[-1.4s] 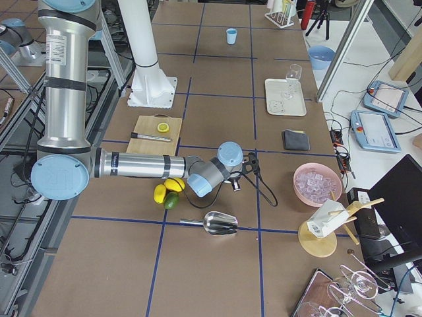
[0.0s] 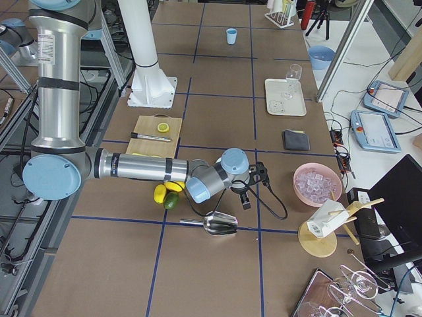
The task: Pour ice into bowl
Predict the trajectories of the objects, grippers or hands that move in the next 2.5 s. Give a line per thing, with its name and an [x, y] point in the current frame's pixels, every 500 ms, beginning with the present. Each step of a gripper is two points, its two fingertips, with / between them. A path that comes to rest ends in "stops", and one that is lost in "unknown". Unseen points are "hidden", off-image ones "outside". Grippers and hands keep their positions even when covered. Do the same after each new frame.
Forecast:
robot's right gripper: [239, 185]/[246, 204] [241, 202]/[246, 225] [235, 205]/[237, 229] [235, 204]/[238, 227] [229, 205]/[232, 229] [223, 209]/[225, 233]

